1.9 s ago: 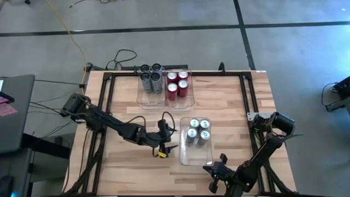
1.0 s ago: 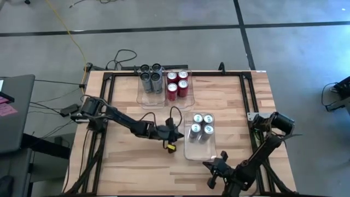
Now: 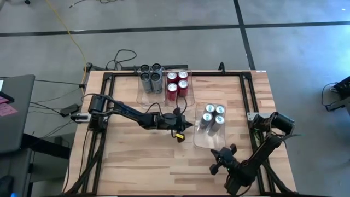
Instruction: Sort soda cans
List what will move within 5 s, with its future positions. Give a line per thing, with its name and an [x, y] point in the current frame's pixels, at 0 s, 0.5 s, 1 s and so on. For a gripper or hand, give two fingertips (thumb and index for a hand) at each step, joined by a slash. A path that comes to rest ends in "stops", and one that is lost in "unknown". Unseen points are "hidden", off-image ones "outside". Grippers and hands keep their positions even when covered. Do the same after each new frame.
clear plastic tray with four silver cans: [210, 126] [213, 118] [213, 113] [212, 106] [211, 99] [208, 91] stops
robot's left gripper: [193, 126]/[193, 126] [187, 122]/[187, 122] [183, 120]/[183, 120] [183, 118]/[183, 119] [181, 117]/[181, 117] [175, 112]/[175, 112] [174, 111]/[174, 111] [170, 112]/[170, 112] [168, 111]/[168, 111] [163, 106]/[163, 106] [163, 98]/[163, 98]
robot's right gripper: [210, 150]/[210, 150] [217, 139]/[217, 139] [218, 132]/[218, 132] [220, 123]/[220, 123] [217, 116]/[217, 116] [212, 110]/[212, 110] [211, 107]/[211, 107] [205, 113]/[207, 112] [205, 98]/[208, 96] [201, 82]/[202, 77] [194, 83]/[194, 79]

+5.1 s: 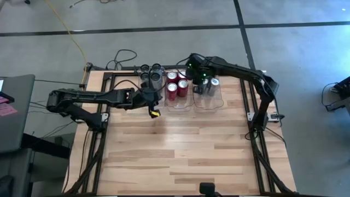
robot's left gripper: [162, 97]/[162, 97] [162, 97]/[162, 97] [162, 97]/[162, 97] [162, 97]/[162, 98] [162, 97]/[162, 98] [162, 98]/[162, 98] [162, 98]/[162, 98] [162, 98]/[162, 98] [154, 93]/[154, 93] [148, 102]/[148, 102] [148, 105]/[148, 105]
robot's right gripper: [194, 82]/[194, 79] [198, 82]/[198, 81] [196, 82]/[196, 81] [199, 85]/[199, 84] [193, 88]/[194, 87] [200, 89]/[200, 88] [199, 90]/[199, 89] [201, 92]/[201, 91] [197, 87]/[197, 87] [206, 93]/[206, 93] [209, 102]/[209, 102]

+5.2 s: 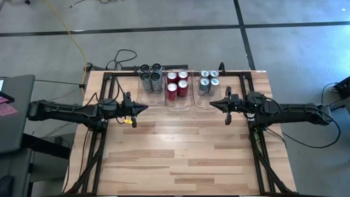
robot's left gripper: [149, 106]/[149, 106] [145, 107]/[145, 107] [137, 107]/[137, 107] [136, 109]/[136, 109] [135, 108]/[135, 108] [136, 112]/[136, 112] stops
robot's right gripper: [210, 103]/[210, 103] [213, 102]/[213, 102] [215, 106]/[215, 106] [216, 107]/[216, 107] [221, 106]/[221, 106] stops

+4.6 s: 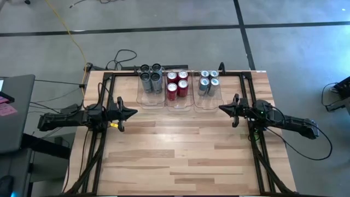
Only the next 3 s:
human hand: outside outside outside [0, 193]/[4, 187] [0, 189]/[4, 182] stops

